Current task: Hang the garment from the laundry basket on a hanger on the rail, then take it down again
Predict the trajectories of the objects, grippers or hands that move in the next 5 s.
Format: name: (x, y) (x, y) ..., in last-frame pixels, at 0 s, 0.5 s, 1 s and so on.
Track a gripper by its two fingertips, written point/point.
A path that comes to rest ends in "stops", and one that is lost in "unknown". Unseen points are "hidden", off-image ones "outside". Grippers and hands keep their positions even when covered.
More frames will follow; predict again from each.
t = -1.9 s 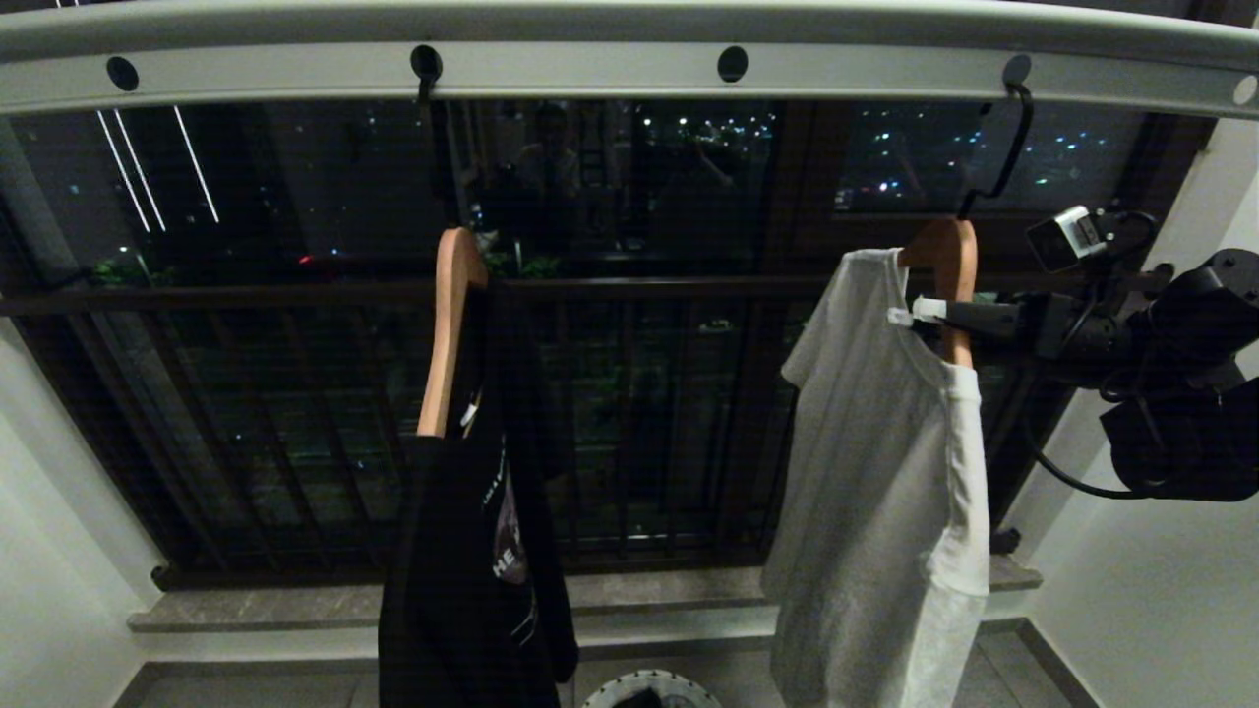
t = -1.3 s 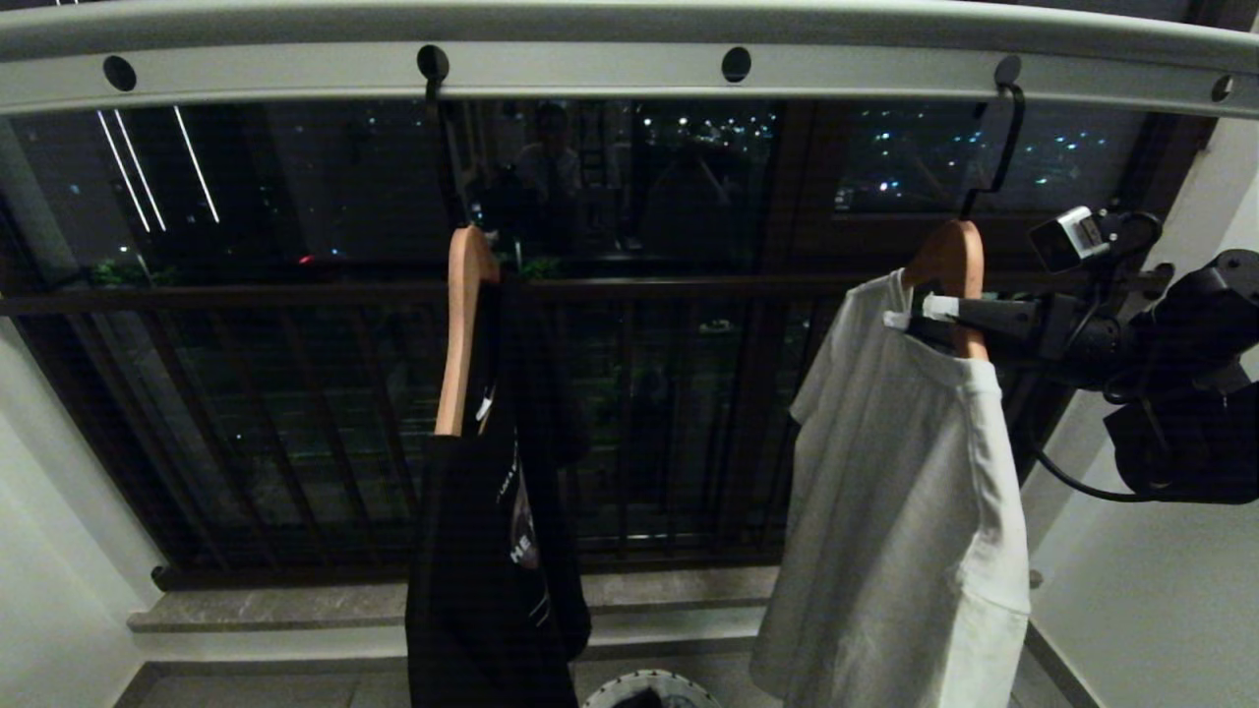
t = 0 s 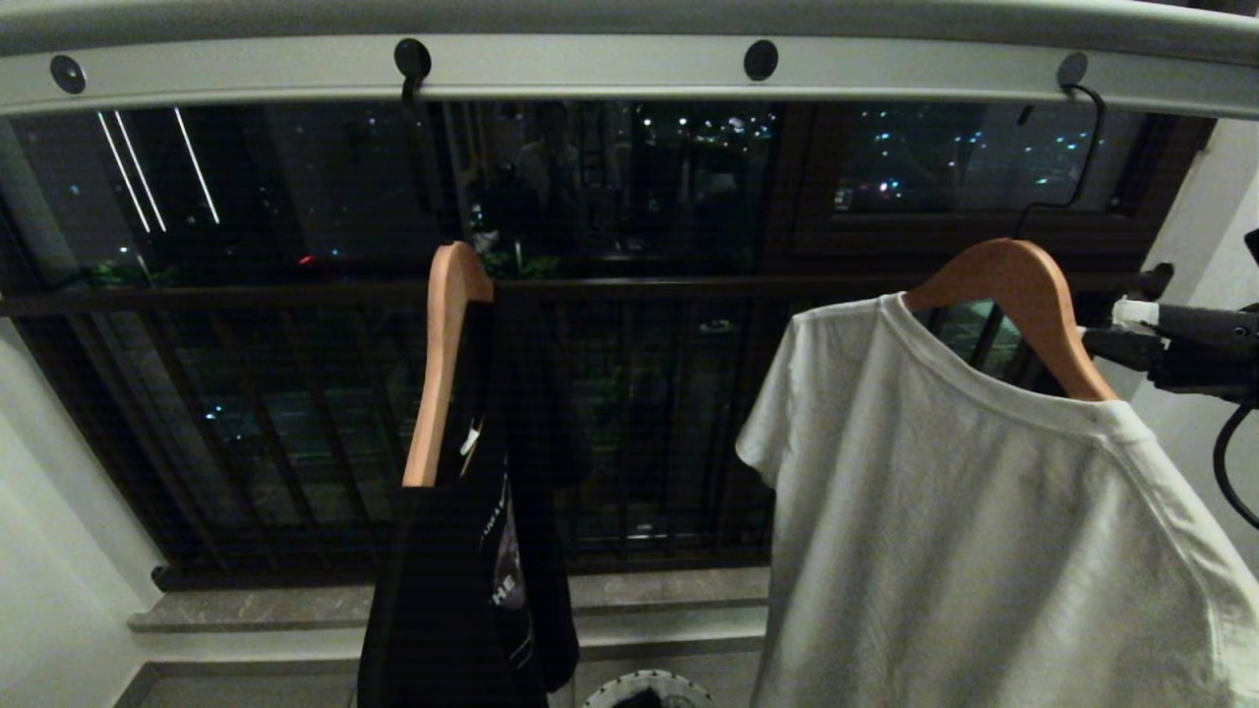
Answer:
light grey T-shirt: (978, 533) (954, 532) (925, 517) (935, 518) (942, 519) (953, 523) (968, 529) (950, 524) (916, 514) (916, 514) (941, 520)
wooden hanger: (997, 321) (980, 320) (949, 311) (950, 310) (960, 311) (971, 314) (983, 319) (971, 317) (946, 312) (946, 310) (963, 312)
robot's right gripper: (1099, 312)/(1044, 333) (1179, 294)/(1109, 325) (1244, 301)/(1202, 321) outside outside stops

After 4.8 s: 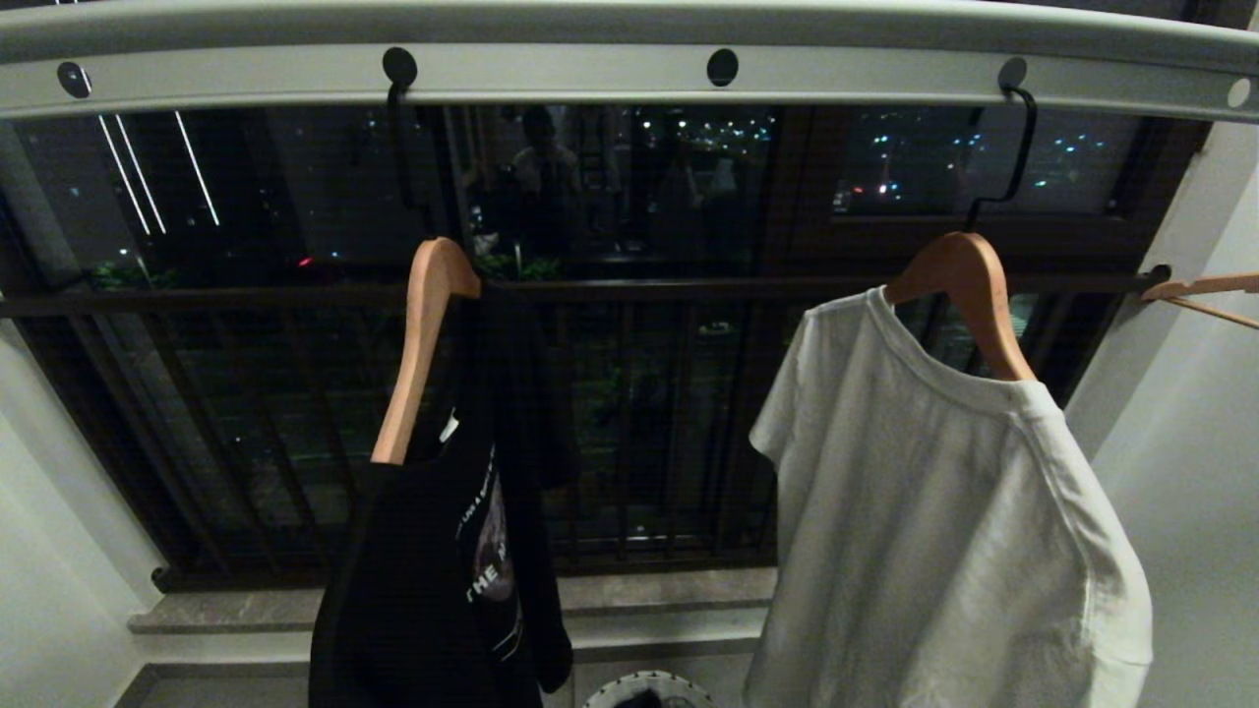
light grey T-shirt: (938, 519) (944, 522) (949, 525) (931, 520) (909, 513) (915, 511) (935, 519) (937, 519) (943, 523) (929, 517) (928, 517)

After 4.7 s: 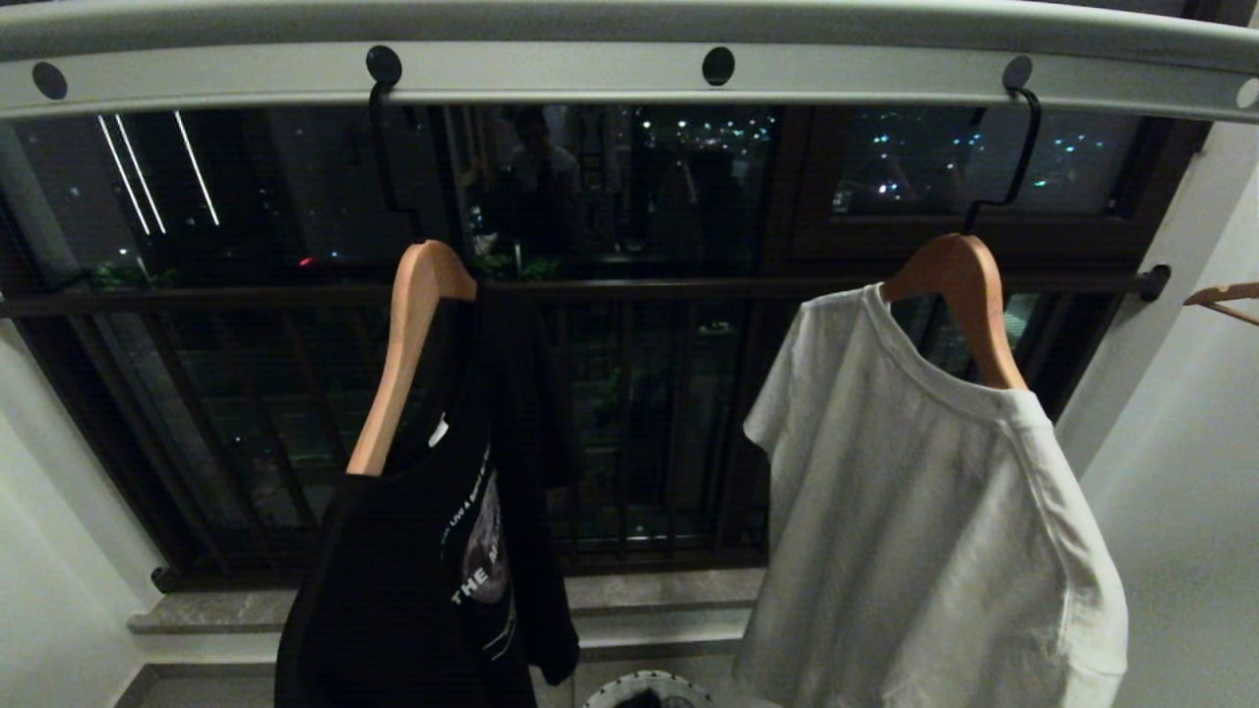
light grey T-shirt: (923, 515) (931, 519) (939, 522) (953, 525) (937, 520) (929, 519) (928, 517) (910, 512) (936, 519) (949, 525) (937, 521)
robot's right gripper: outside outside outside outside outside outside outside (1190, 315)/(1188, 316) (1102, 316)/(1101, 317) (1081, 312)/(1058, 321) (1037, 320)/(996, 327)

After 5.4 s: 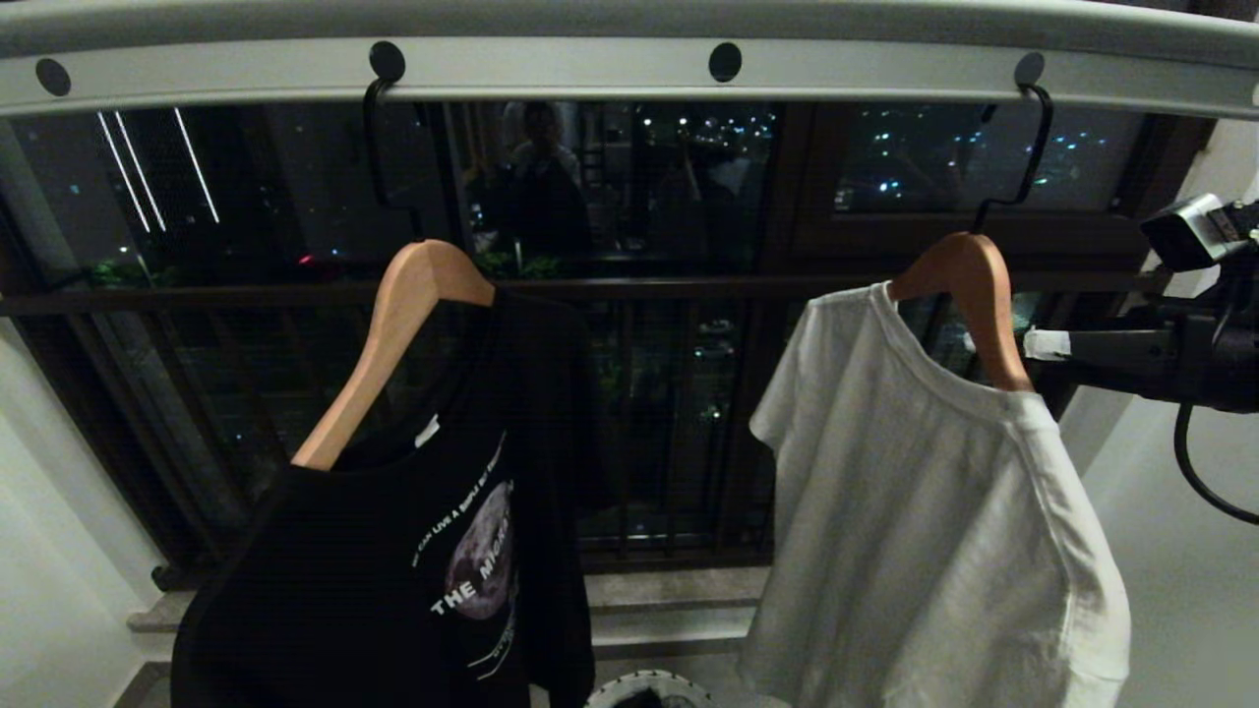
light grey T-shirt: (931, 517) (922, 516) (913, 518) (910, 522) (908, 522) (905, 509) (903, 491) (906, 489) (916, 486) (941, 487) (974, 500)
wooden hanger: (964, 313) (957, 309) (957, 313) (964, 317) (973, 316) (982, 306) (992, 292) (999, 287) (1017, 278) (1049, 268) (1094, 281)
robot's right gripper: (1011, 338)/(960, 339) (983, 340)/(922, 334) (948, 329)/(889, 322) (913, 321)/(872, 318) (895, 319)/(869, 317) (892, 316)/(882, 315) (898, 315)/(887, 314) (904, 312)/(892, 310) (915, 304)/(902, 302) (937, 286)/(921, 286) (993, 277)/(966, 286)

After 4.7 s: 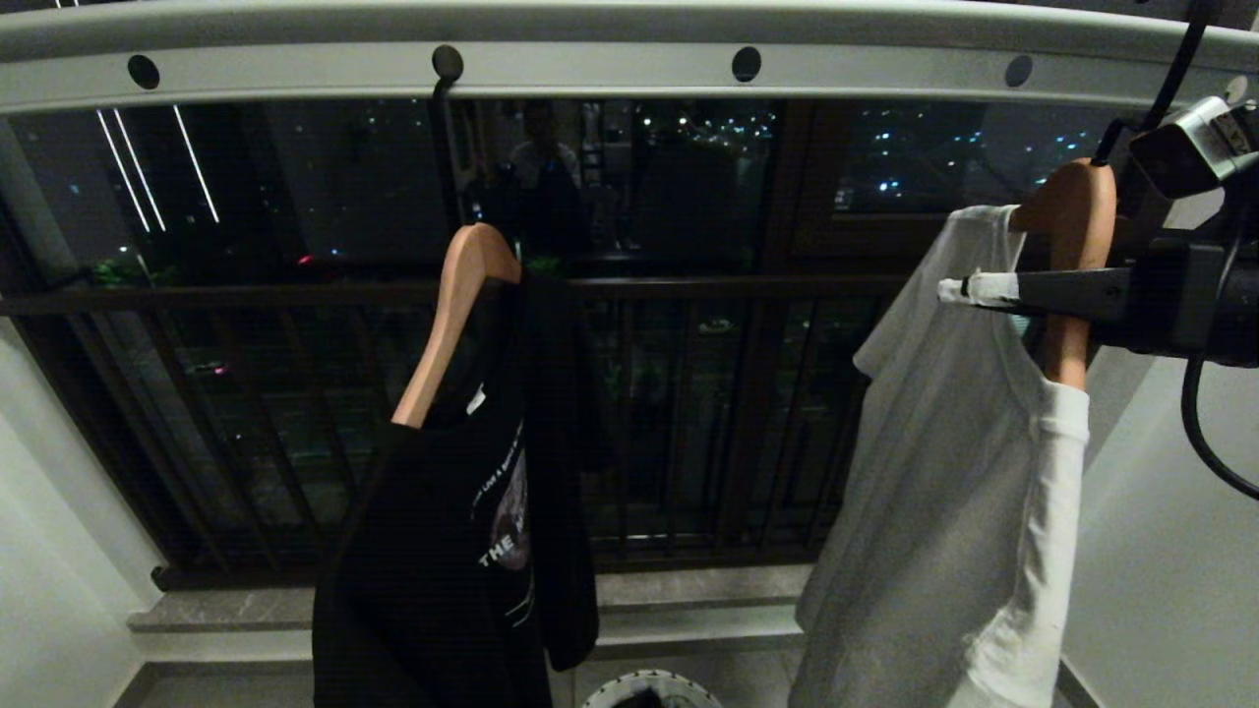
light grey T-shirt: (952, 488) (994, 510) (1036, 532) (1065, 537) (1078, 520) (1086, 504) (1092, 492) stops
wooden hanger: (1064, 264) (1121, 297) (1177, 331) (1221, 333) (1240, 288) (1242, 246) (1239, 212) (1243, 194) (1247, 198) stops
robot's right gripper: (958, 281)/(938, 284) (1018, 298)/(987, 308) (1069, 362)/(1028, 367) (1108, 357)/(1059, 360) (1155, 336)/(1095, 337) (1188, 322)/(1122, 322) (1225, 296)/(1151, 296) (1246, 283)/(1168, 284) outside/(1181, 296) outside/(1183, 297) (1257, 319)/(1178, 314)

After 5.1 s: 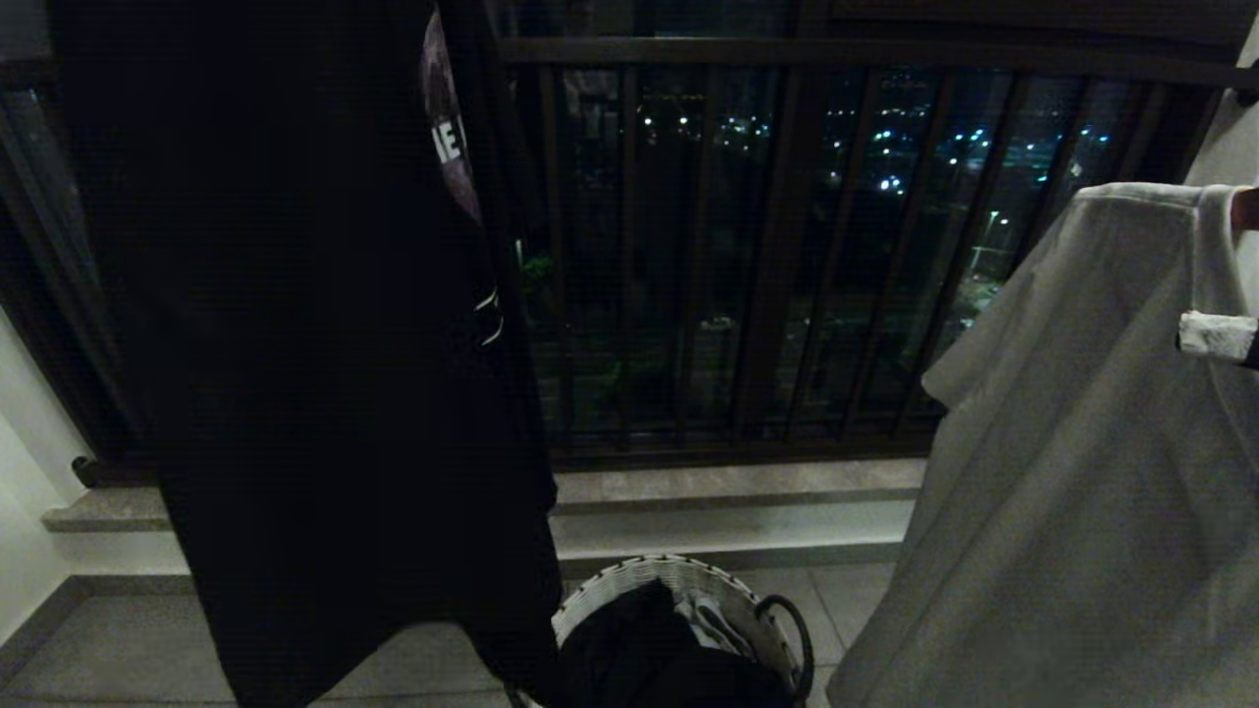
light grey T-shirt: (1100, 492) (1105, 483) (1114, 463) (1071, 452) (992, 452) (900, 458) (808, 481) (731, 506) (704, 522) (687, 534) (670, 547)
wooden hanger: (1247, 208) (1253, 198) hidden hidden hidden (968, 164) (826, 211) (710, 248) (653, 241) (602, 237) (548, 239)
robot's right gripper: outside/(1182, 312) outside/(1199, 297) outside/(1213, 286) outside/(1199, 137) (1052, 92)/(999, 130) (867, 152)/(840, 176) (698, 209)/(687, 227) (588, 243)/(587, 259) (521, 223)/(525, 243) (462, 213)/(472, 235) (386, 223)/(406, 245)

